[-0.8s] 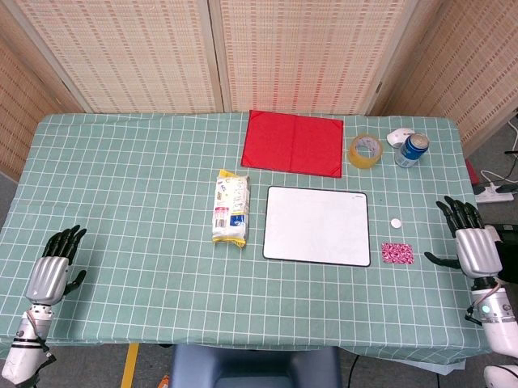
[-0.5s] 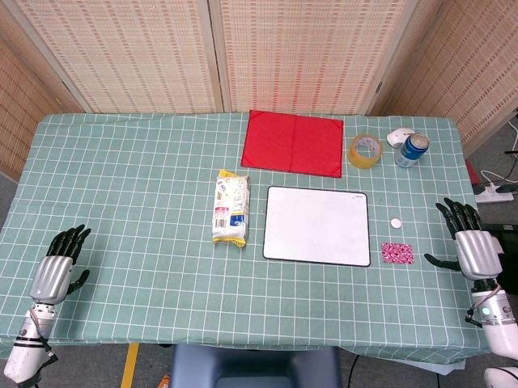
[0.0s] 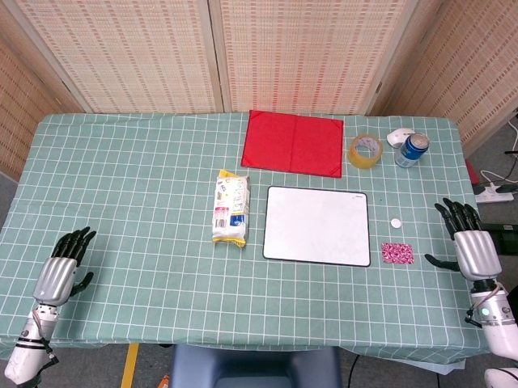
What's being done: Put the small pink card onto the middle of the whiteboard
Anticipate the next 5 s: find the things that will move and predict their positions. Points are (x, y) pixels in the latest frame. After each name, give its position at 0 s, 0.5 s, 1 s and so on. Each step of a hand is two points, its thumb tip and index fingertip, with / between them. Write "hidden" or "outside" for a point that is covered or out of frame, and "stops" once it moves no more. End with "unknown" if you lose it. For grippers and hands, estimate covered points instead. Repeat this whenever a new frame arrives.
small pink patterned card: (397, 253) (397, 253) (397, 253) (397, 253) (397, 253) (397, 253) (397, 254) (393, 252) (375, 245) (332, 230) (321, 226)
right robot hand: (426, 255)/(435, 205) (426, 261)/(427, 223) (421, 266)/(418, 237) (411, 268)/(409, 241) (405, 268)/(403, 240) (403, 267)/(401, 241) (402, 267)/(401, 242) (398, 265)/(397, 241) (381, 257)/(379, 234) (339, 241)/(336, 219) (327, 236)/(323, 211)

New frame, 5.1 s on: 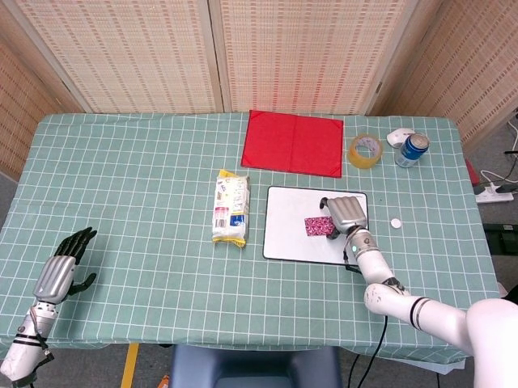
small white round magnet: (396, 223) hidden (396, 223) (396, 223) (396, 223) (396, 223) (396, 223) (393, 222) (359, 219) (330, 225) (326, 226)
right robot hand: (327, 237)/(321, 207) (382, 221)/(380, 195) (401, 232)/(404, 213) (397, 230)/(401, 214) (397, 230)/(400, 214) (395, 230)/(399, 214) (394, 230)/(397, 217) (390, 230)/(393, 217) (358, 226)/(358, 213) (330, 233)/(329, 220) (327, 236)/(324, 216)

